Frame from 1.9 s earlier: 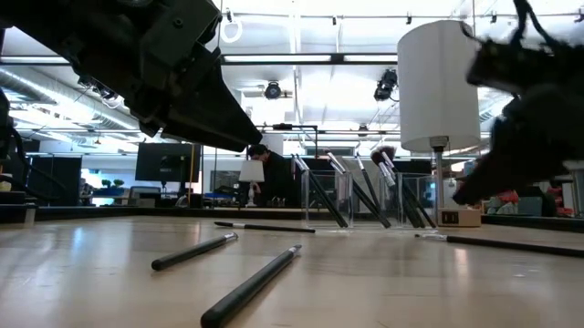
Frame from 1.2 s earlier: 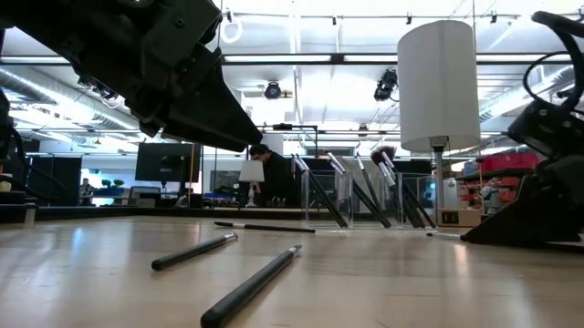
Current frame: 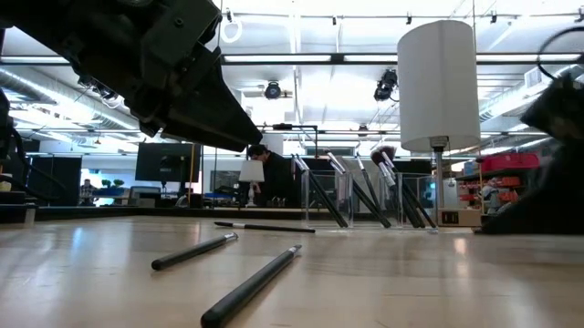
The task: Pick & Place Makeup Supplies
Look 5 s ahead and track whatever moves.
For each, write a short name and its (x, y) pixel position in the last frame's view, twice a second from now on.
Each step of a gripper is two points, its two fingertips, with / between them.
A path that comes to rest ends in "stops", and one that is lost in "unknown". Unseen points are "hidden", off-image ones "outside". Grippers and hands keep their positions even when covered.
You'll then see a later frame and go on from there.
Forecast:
slim black makeup brush: (514, 231) (509, 62) hidden hidden hidden hidden hidden (348, 75) (317, 138) (304, 168) (304, 183)
robot's left gripper: (245, 146)/(259, 138) (256, 124)/(263, 120) (367, 30)/outside outside outside outside outside (330, 40)/(331, 39) (314, 105)/(315, 104) (304, 130)/(305, 129) (301, 146)/(302, 144)
robot's right gripper: (486, 228)/(486, 228) (484, 53)/(482, 55) outside outside outside outside outside (484, 57)/(471, 73) (474, 74)/(463, 88) (474, 75)/(463, 89) (470, 76)/(459, 90)

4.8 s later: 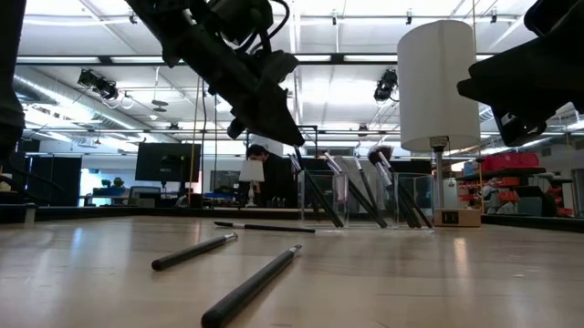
black eyeshadow brush: (195, 251) (195, 251) (195, 251) (195, 251) (195, 251) (195, 251) (195, 251) (196, 251) (196, 250) (196, 250) (181, 247)
robot's left gripper: (300, 142)/(301, 141) (301, 146)/(303, 144) (295, 148)/(303, 143) (293, 128)/(302, 125) (236, 117)/(244, 115) (150, 157)/(152, 144) (164, 169)/(165, 161) (198, 148)/(197, 128) (220, 189)/(238, 195) (206, 242)/(230, 253) (151, 242)/(160, 258)
robot's right gripper: (473, 75)/(462, 89) (468, 77)/(458, 91) (468, 77)/(458, 91) (467, 78)/(457, 92) (468, 93)/(458, 106) (460, 105)/(451, 117) (452, 108)/(445, 119) (452, 108)/(445, 119) (451, 109)/(445, 120) (452, 113)/(445, 123) (452, 115)/(446, 126)

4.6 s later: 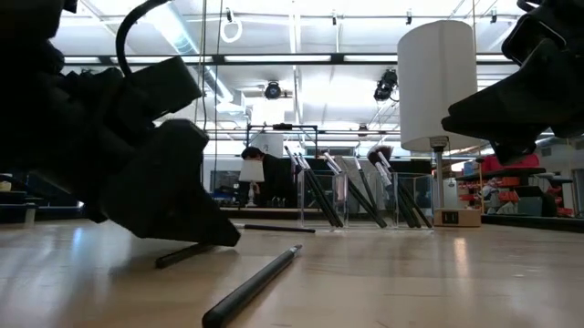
black eyeshadow brush: (196, 250) (177, 246) (158, 243) (140, 240) (138, 240) (137, 240) (137, 240) (139, 239) (142, 239) (165, 206) (224, 130)
robot's left gripper: (197, 249)/(217, 263) (148, 243)/(156, 259) (152, 252)/(155, 258) (165, 249)/(170, 257) (167, 248)/(174, 258) (184, 246)/(191, 252) (183, 254)/(187, 257) (179, 259)/(180, 259) (186, 247)/(186, 247) (221, 208)/(222, 208) (279, 114)/(280, 111)
robot's right gripper: (452, 114)/(445, 124) (452, 115)/(446, 126) (452, 115)/(446, 126) (452, 115)/(446, 126) (451, 115)/(445, 126) (451, 115)/(445, 126) (451, 115)/(445, 126) (451, 115)/(445, 126) (451, 115)/(445, 126) (451, 115)/(445, 126) (450, 96)/(440, 109)

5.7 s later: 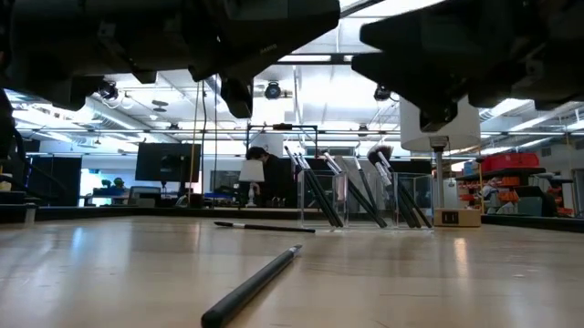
black eyeshadow brush: (306, 32) (306, 32) (308, 38) (355, 54) (403, 70) (413, 108) (408, 157) (405, 182) (404, 186) stops
robot's left gripper: (337, 18)/(337, 13) (337, 19)/(337, 12) (336, 30)/(337, 22) (330, 86)/(338, 56) (322, 131)/(332, 107) (320, 137)/(330, 115) (320, 138)/(330, 116) (320, 139)/(330, 117) (320, 139)/(330, 117) (317, 136)/(327, 112) (236, 90)/(246, 71)
robot's right gripper: (367, 39)/(358, 64) outside/(346, 19) (351, 18)/(351, 21) (403, 27)/(403, 27) (415, 42)/(415, 42) (414, 97)/(415, 97) (403, 138)/(403, 138) (396, 158)/(398, 160) (389, 135)/(394, 142) (391, 75)/(388, 88) (461, 89)/(453, 104)

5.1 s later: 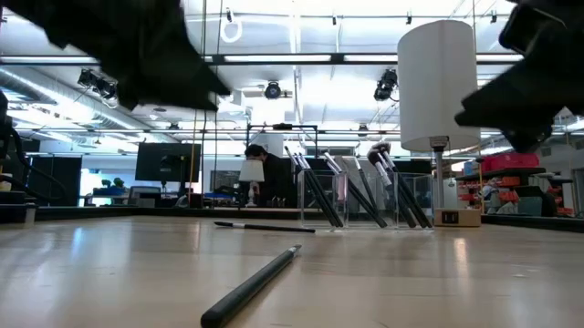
fine-tipped black makeup brush: (253, 285) (253, 285) (253, 285) (253, 285) (146, 276) (127, 276) (108, 276) (108, 276) (108, 276) (105, 255) (105, 257)
robot's left gripper: (219, 107)/(230, 92) (186, 168)/(201, 157) (259, 203)/(290, 187) (274, 249)/(320, 266) (172, 256)/(197, 281) (161, 255)/(162, 289) (167, 179)/(164, 175) (193, 214)/(220, 207) (161, 247)/(189, 244) (154, 278)/(161, 282) (152, 275)/(155, 277)
robot's right gripper: (466, 105)/(459, 119) (467, 152)/(459, 164) (464, 150)/(456, 162) (473, 143)/(464, 157) (559, 46)/(530, 79) (549, 28)/(519, 61) (552, 37)/(522, 70) (560, 44)/(530, 77) (568, 43)/(537, 77) stops

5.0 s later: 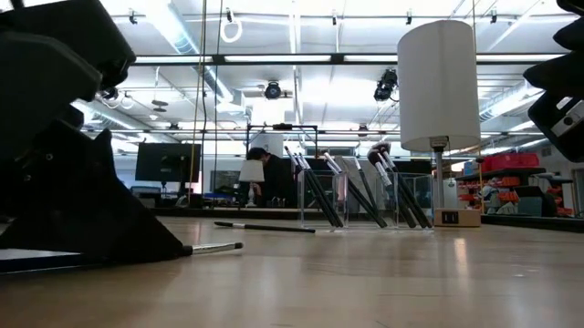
fine-tipped black makeup brush: (105, 257) (104, 257) (122, 255) (126, 254) (132, 254) (141, 253) (142, 229) (144, 205) (146, 180) hidden hidden
robot's left gripper: (152, 275)/(155, 277) (154, 265)/(171, 276) (135, 282)/(138, 292) (148, 273)/(152, 281) (185, 262)/(196, 273) (198, 258)/(210, 268) (200, 273)/(201, 274) (191, 264)/(192, 265) (216, 175)/(218, 175) (298, 89)/(301, 87) outside
robot's right gripper: (568, 43)/(537, 77) (568, 43)/(537, 77) (568, 43)/(537, 78) (567, 43)/(536, 77) (567, 43)/(536, 77) (568, 47)/(536, 80) (568, 46)/(537, 80) (570, 45)/(538, 79) (569, 45)/(538, 80) (475, 148)/(456, 172) outside/(411, 39)

